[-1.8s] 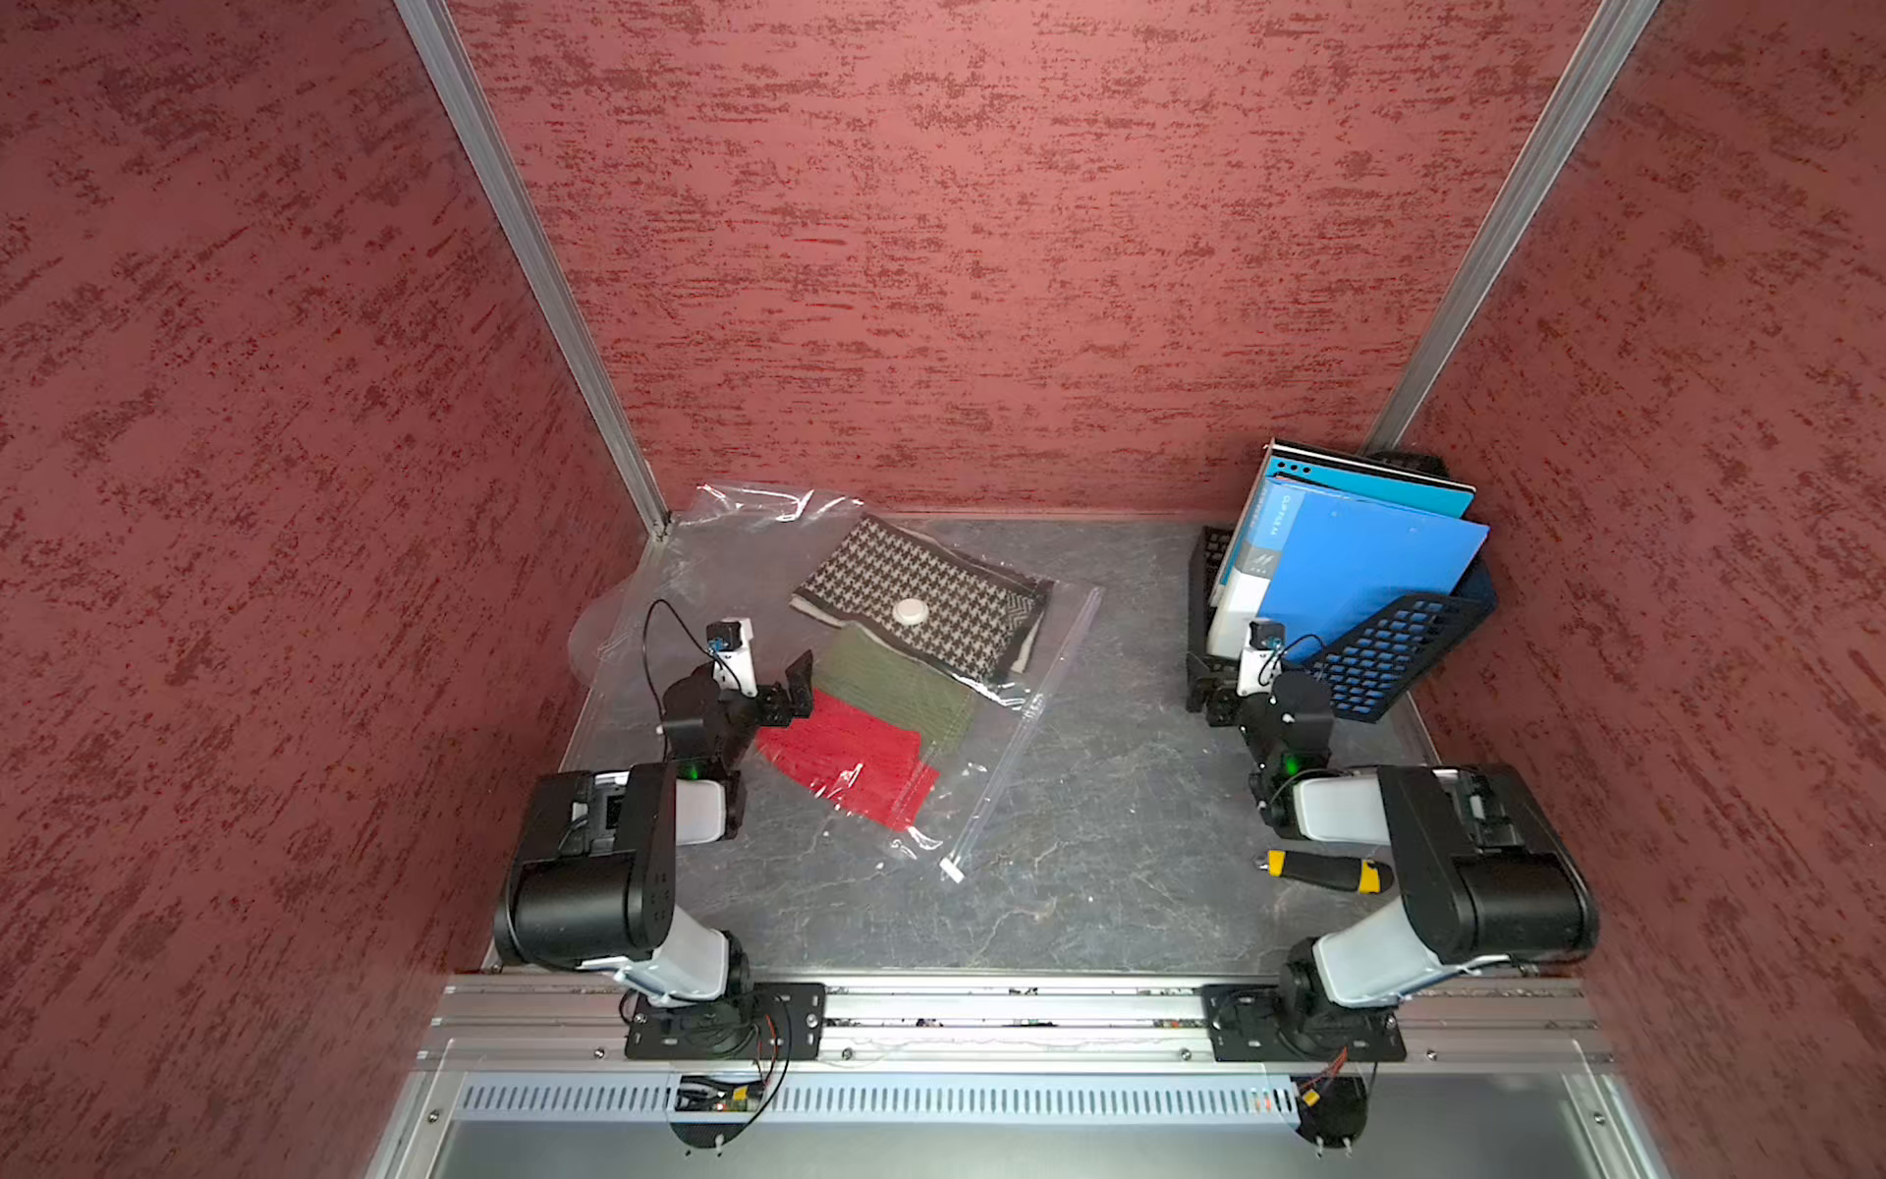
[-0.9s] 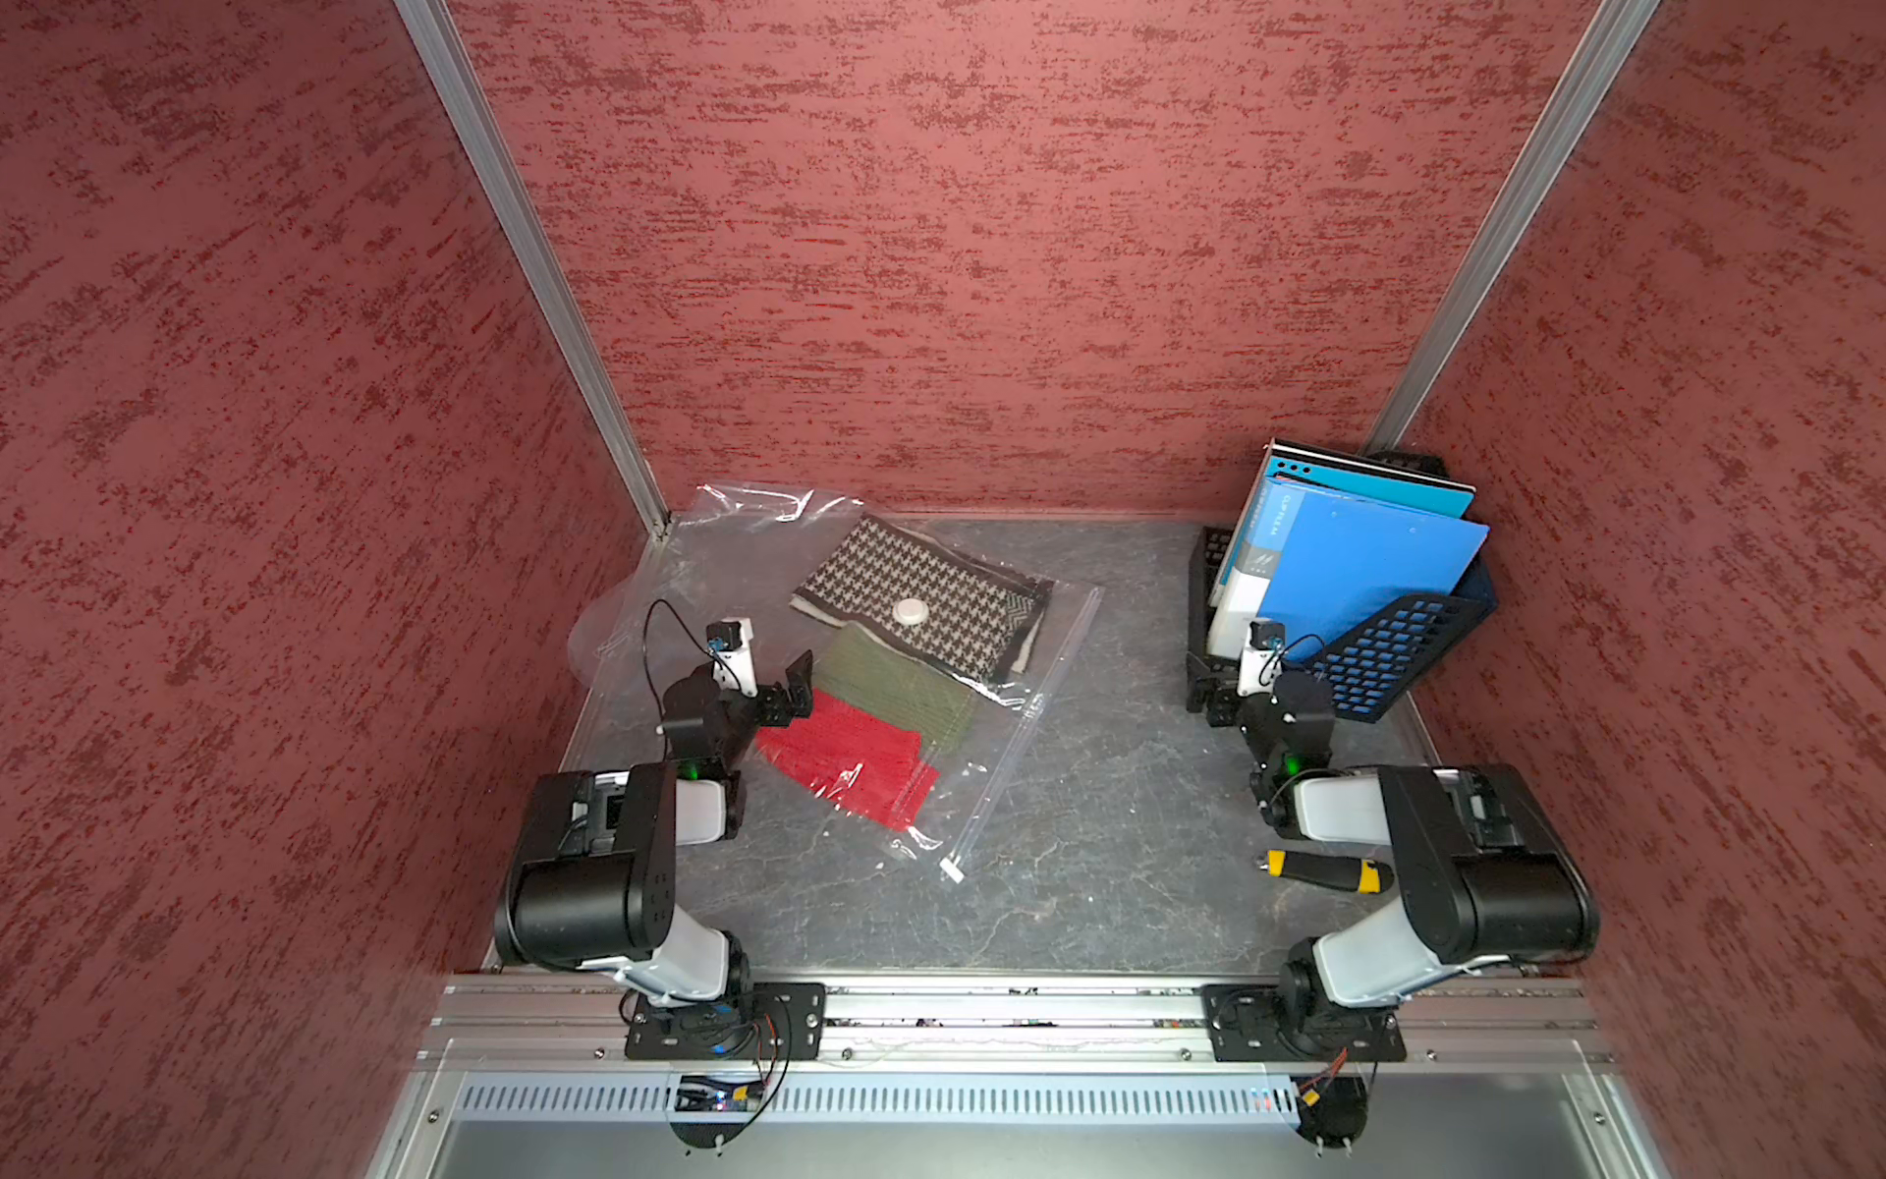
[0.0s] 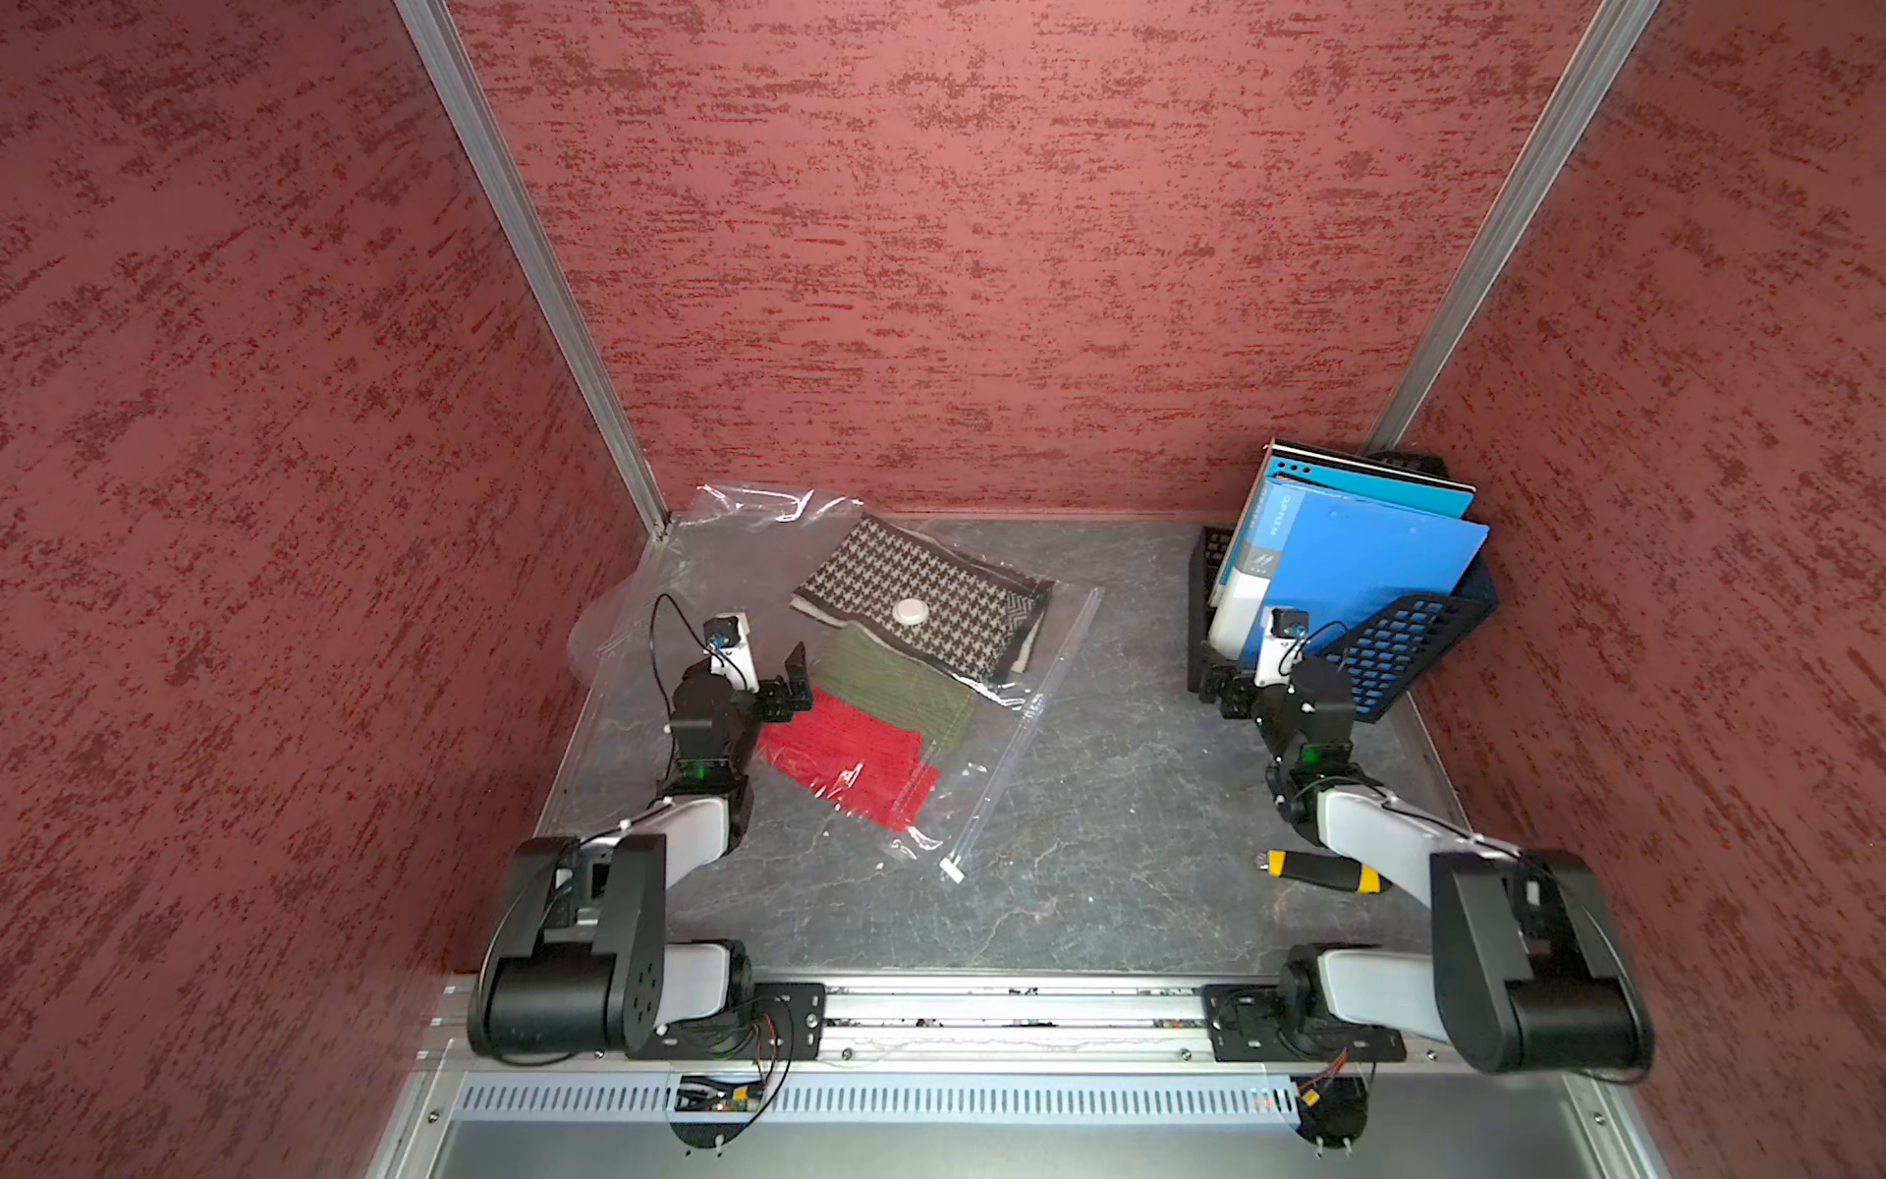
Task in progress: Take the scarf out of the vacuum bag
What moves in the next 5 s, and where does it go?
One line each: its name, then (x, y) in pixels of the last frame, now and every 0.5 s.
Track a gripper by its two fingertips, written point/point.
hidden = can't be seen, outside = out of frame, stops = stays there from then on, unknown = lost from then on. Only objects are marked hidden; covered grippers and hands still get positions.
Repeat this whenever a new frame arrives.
robot's left gripper: (734, 649)/(803, 648) (819, 608)/(894, 592) (918, 664)/(987, 659) (969, 677)/(1036, 682) (1026, 668)/(1089, 684) (1014, 657)/(1074, 681) stops
robot's right gripper: (1207, 645)/(1277, 648) (1168, 602)/(1240, 619) (1213, 653)/(1289, 681) (1231, 652)/(1313, 675) (1216, 647)/(1296, 669) (1202, 641)/(1278, 663) (1192, 636)/(1265, 657) stops

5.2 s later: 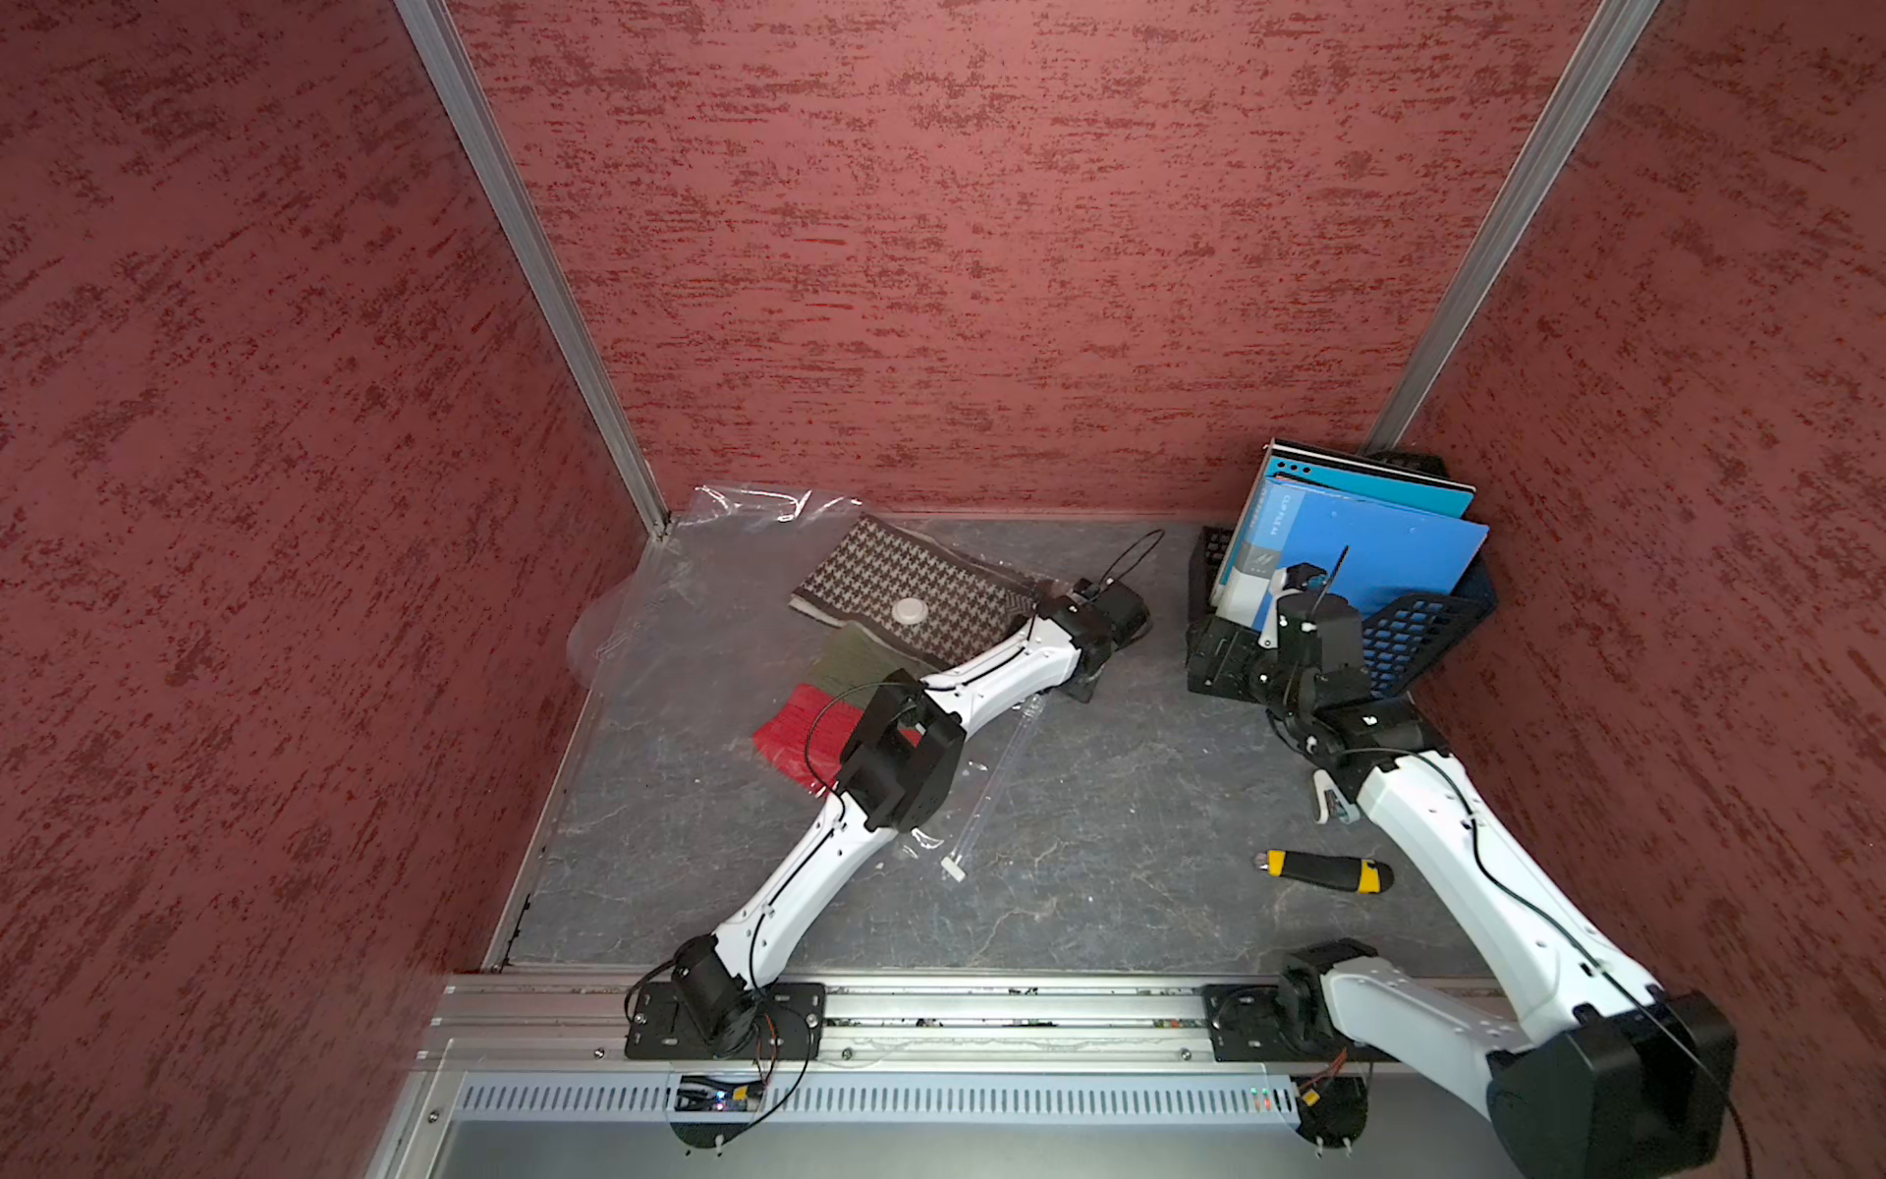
robot's left gripper: (1011, 644)/(1065, 675) (1016, 643)/(1072, 673) (1011, 637)/(1067, 666) (1014, 642)/(1058, 667) (1012, 661)/(1054, 689) (986, 684)/(1025, 710) (1033, 640)/(1075, 666) (1023, 653)/(1045, 668) (1027, 653)/(1028, 654) (1027, 628)/(1028, 629) (1013, 627)/(1014, 628)
robot's right gripper: (1192, 630)/(1262, 654) (1194, 630)/(1263, 654) (1193, 628)/(1262, 652) (1193, 629)/(1262, 653) (1192, 629)/(1260, 654) (1191, 633)/(1257, 658) (1199, 633)/(1266, 657) (1197, 640)/(1262, 665) (1178, 674)/(1215, 689) (1095, 694)/(1116, 704) (993, 711)/(1015, 722)

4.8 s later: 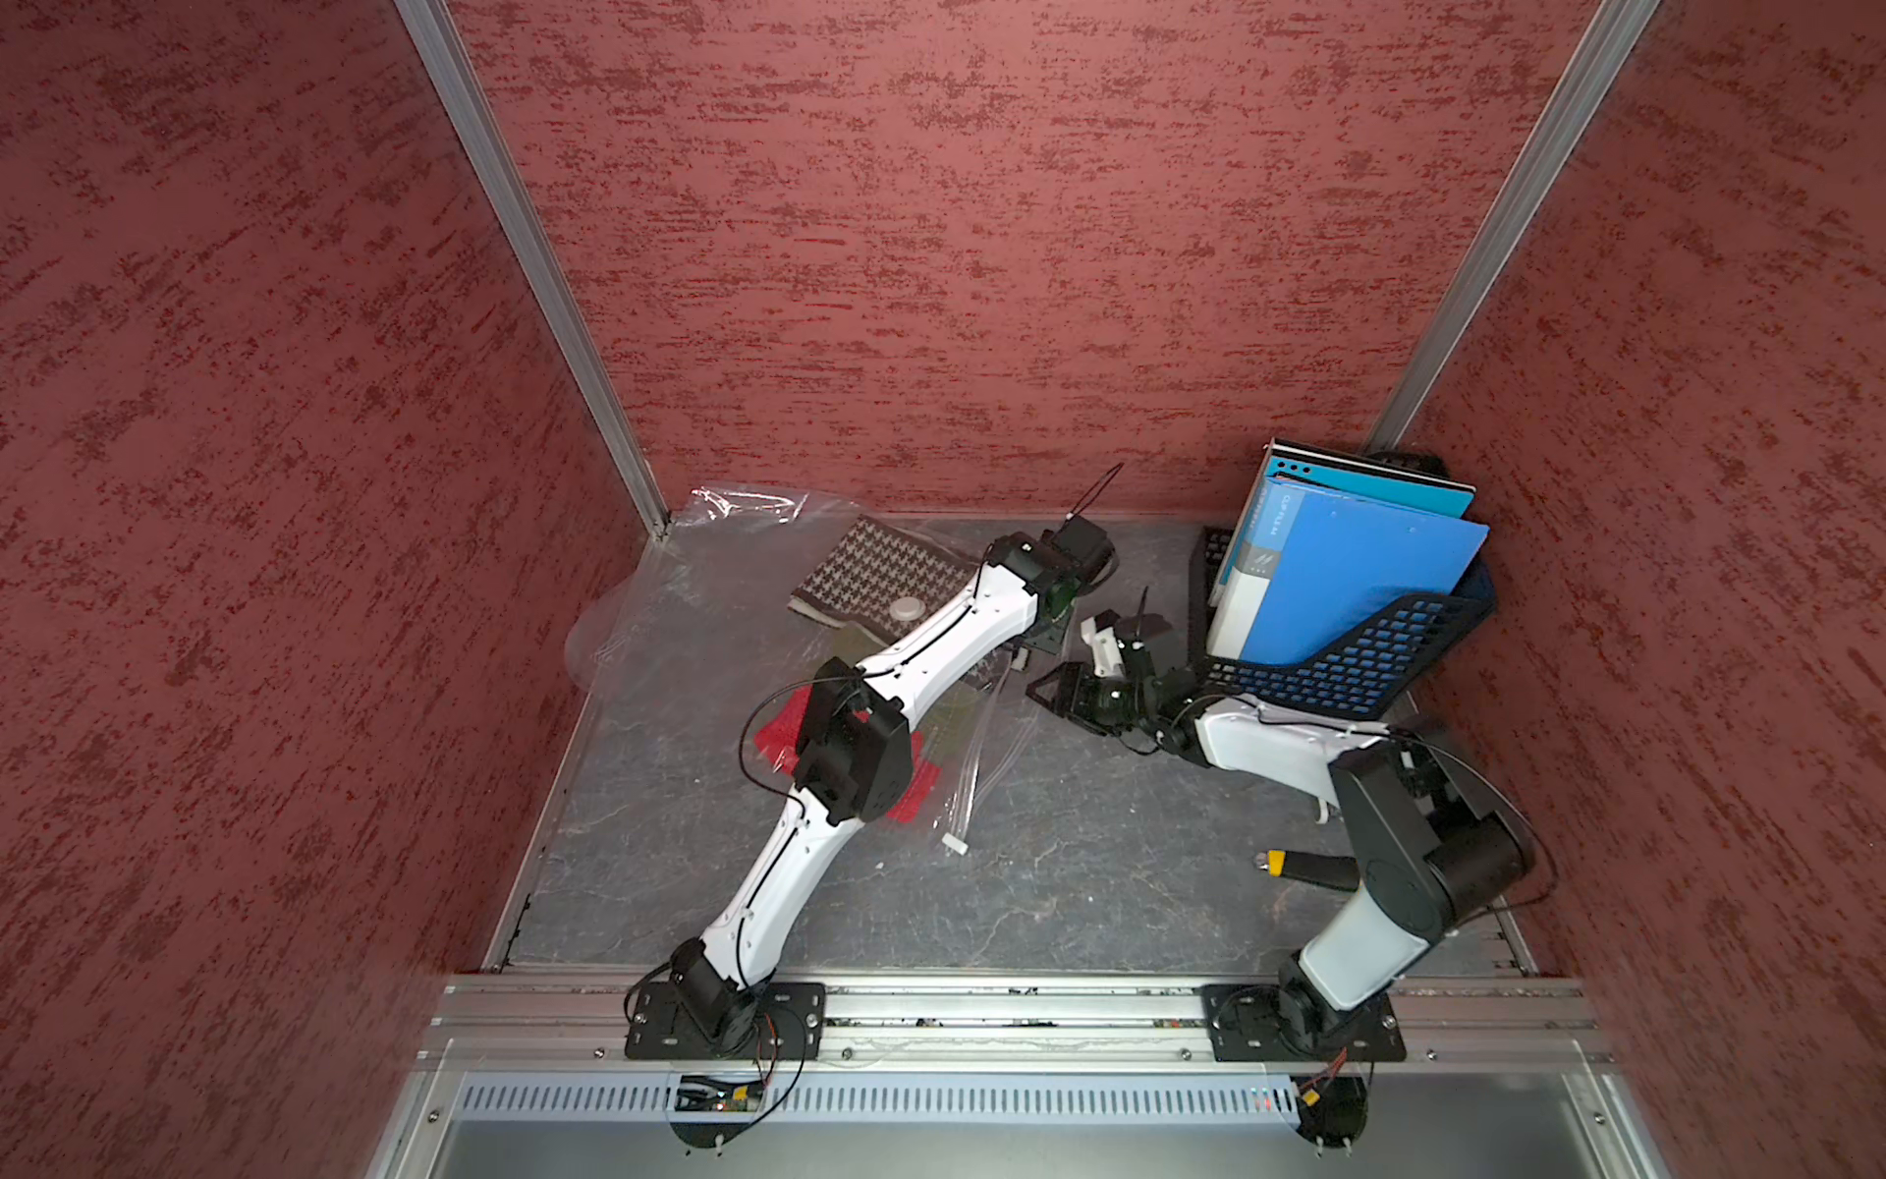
olive green cloth: (896, 693) (896, 693) (896, 693) (896, 693) (906, 697) (961, 707) (1064, 730) (1164, 742) (1196, 747) stops
robot's right gripper: (1027, 692)/(1049, 703) (971, 725)/(992, 736) (962, 716)/(984, 729) (947, 702)/(964, 714) (972, 724)/(972, 724) (1023, 706)/(1023, 706) (1138, 723)/(1138, 723) (1257, 760)/(1257, 761) (1250, 740)/(1300, 771) (1098, 740)/(1130, 760) (996, 715)/(1023, 731)

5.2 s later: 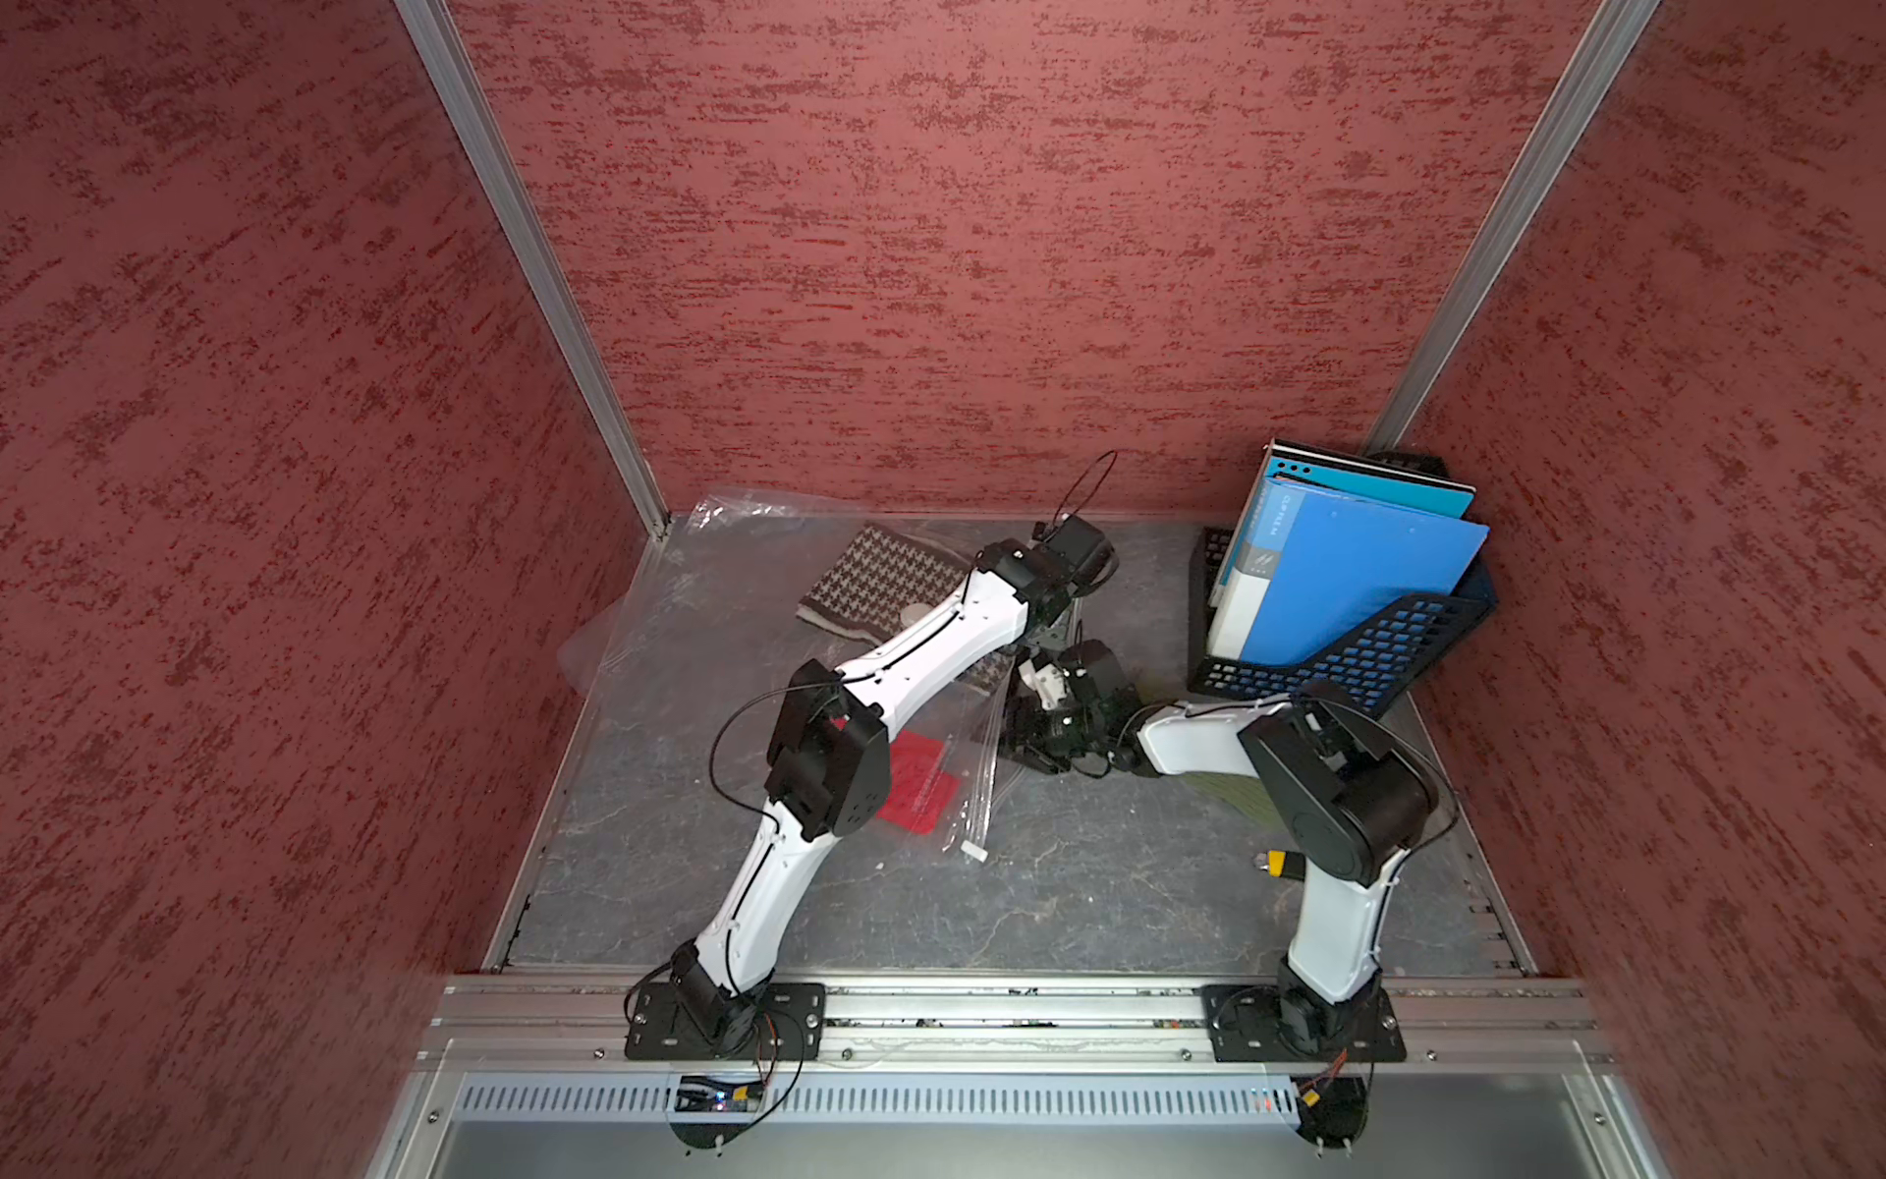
red cloth: (875, 766) (875, 763) (872, 760) (920, 751) (970, 749) (1061, 784) (1161, 816) (1190, 834) stops
robot's right gripper: (972, 736)/(996, 752) (940, 754)/(960, 771) (928, 775)/(928, 775) (981, 751)/(982, 751) (1045, 755)/(1045, 755) (1135, 786)/(1136, 786) (1240, 824)/(1240, 825) (1225, 815)/(1273, 836) (1068, 710)/(1100, 724) (1036, 671)/(1067, 686) (1039, 659)/(1073, 673)

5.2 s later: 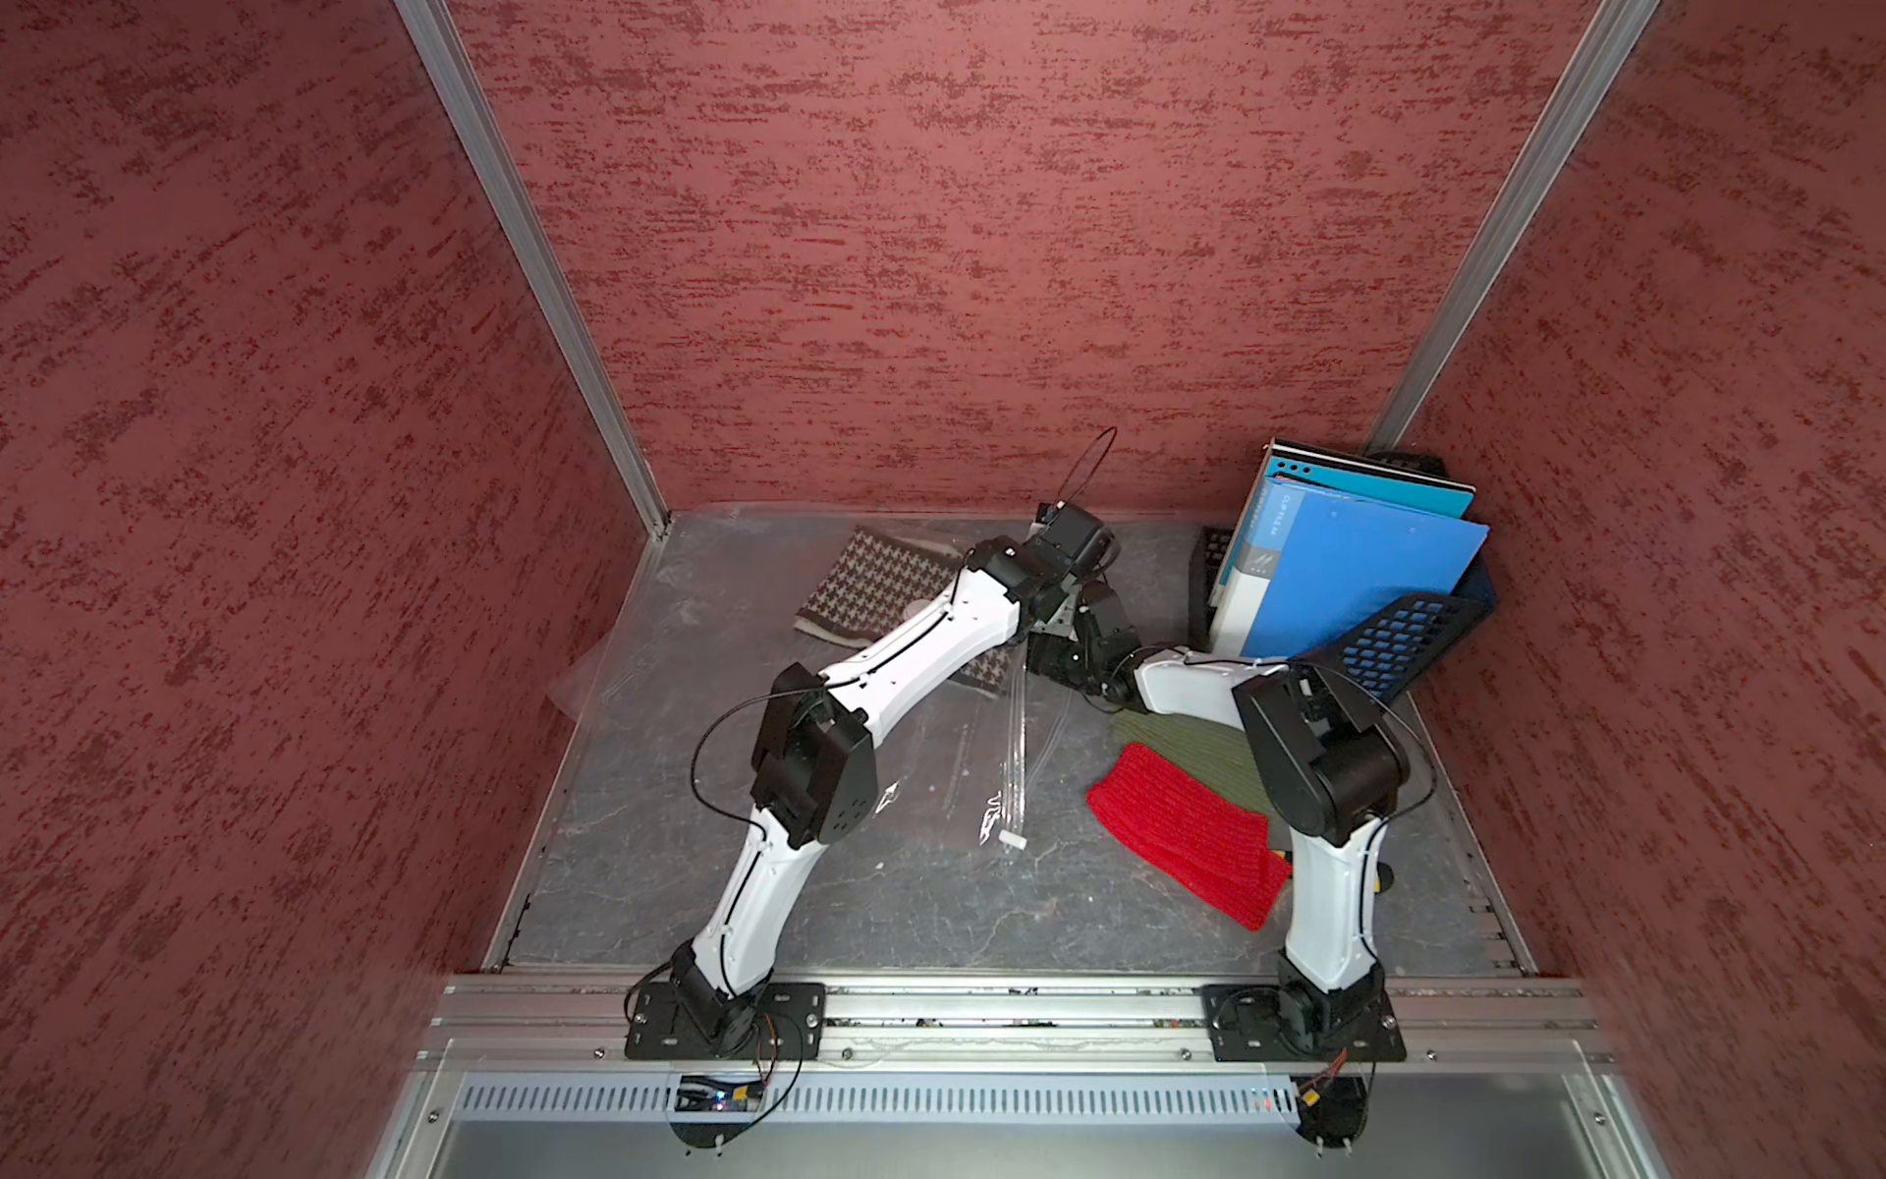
clear plastic vacuum bag: (831, 678) (822, 687) (819, 690) (819, 690) (819, 690) (819, 690) (821, 691) (828, 695) (835, 699) (853, 703) (868, 703)
houndstooth scarf: (916, 607) (902, 613) (899, 617) (899, 619) (899, 619) (899, 619) (901, 621) (909, 631) (921, 640) (991, 646) (1032, 659)
robot's left gripper: (1029, 604)/(1030, 604) (1028, 604)/(1029, 604) (1028, 605)/(1029, 605) (1030, 610)/(1031, 610) (1027, 615)/(1028, 615) (1025, 617)/(1026, 617) (1027, 618)/(1028, 618) (1031, 619)/(1032, 619) (1046, 616)/(1047, 616) (1038, 618)/(1038, 618) (991, 602)/(1034, 605)
robot's right gripper: (1026, 650)/(1058, 664) (1004, 643)/(1034, 656) (1008, 648)/(1038, 660) (1010, 651)/(1040, 663) (997, 642)/(1025, 654) (1003, 639)/(1034, 650) (986, 642)/(1014, 653) (975, 655)/(977, 656) (1016, 682)/(1017, 682) (1089, 642)/(1090, 643) (1144, 691)/(1145, 692)

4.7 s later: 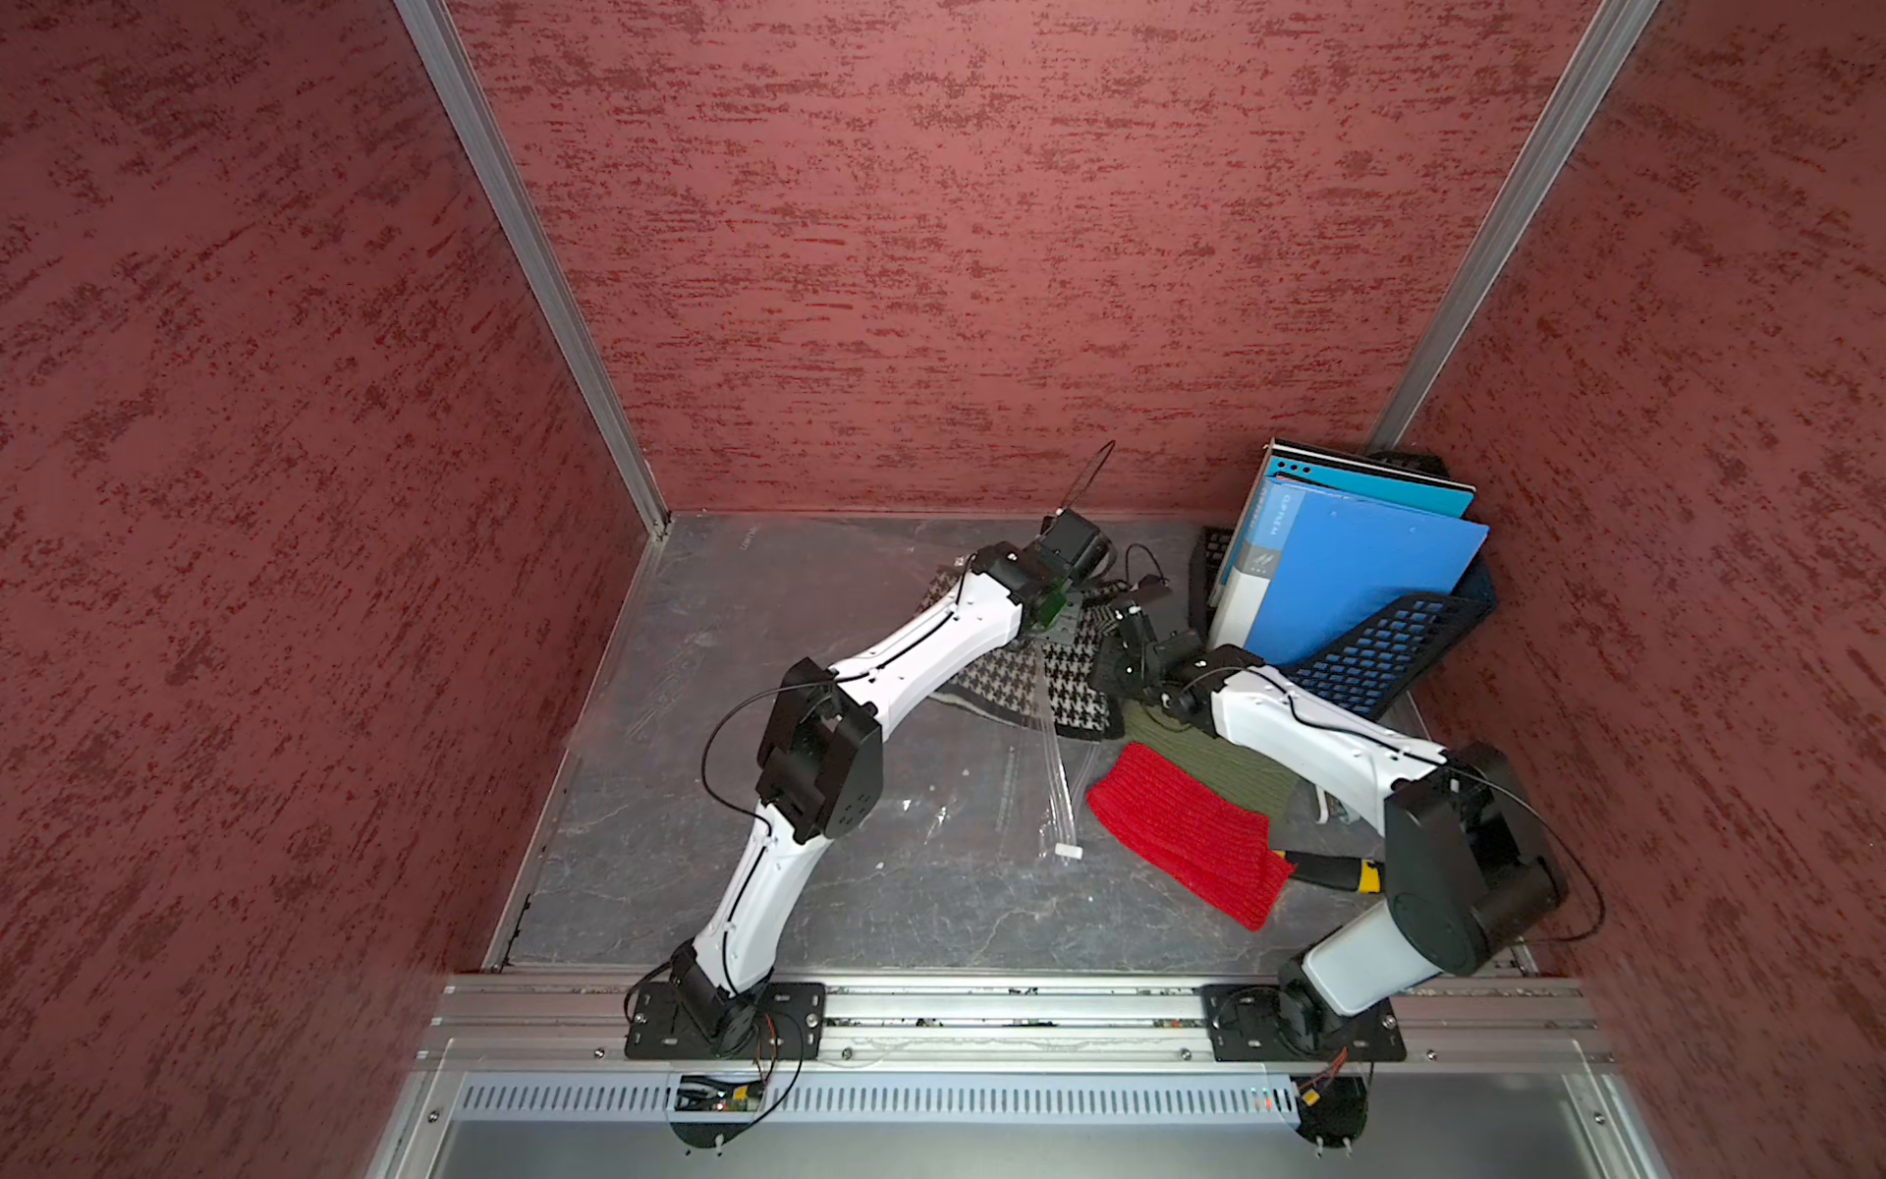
clear plastic vacuum bag: (860, 704) (872, 702) (896, 704) stops
houndstooth scarf: (1020, 648) (1040, 666) (1046, 669) (1046, 669) (1041, 669) (1042, 670) (1055, 674) stops
robot's left gripper: (1033, 616)/(1042, 618) (922, 566)/(970, 559) (837, 624)/(886, 611) (712, 706)/(757, 673) (606, 795)/(645, 749) (589, 766)/(619, 732) (676, 680)/(714, 662) (962, 606)/(996, 601) (937, 621)/(979, 623) (948, 630)/(988, 631) (959, 634)/(983, 634)
robot's right gripper: (1110, 664)/(1111, 664) (1155, 692)/(1156, 693) (1161, 689)/(1162, 689) (1160, 687)/(1161, 687) (1142, 685)/(1143, 685) (1126, 675)/(1127, 676) (1169, 694)/(1170, 694) (1179, 686)/(1180, 686) stops

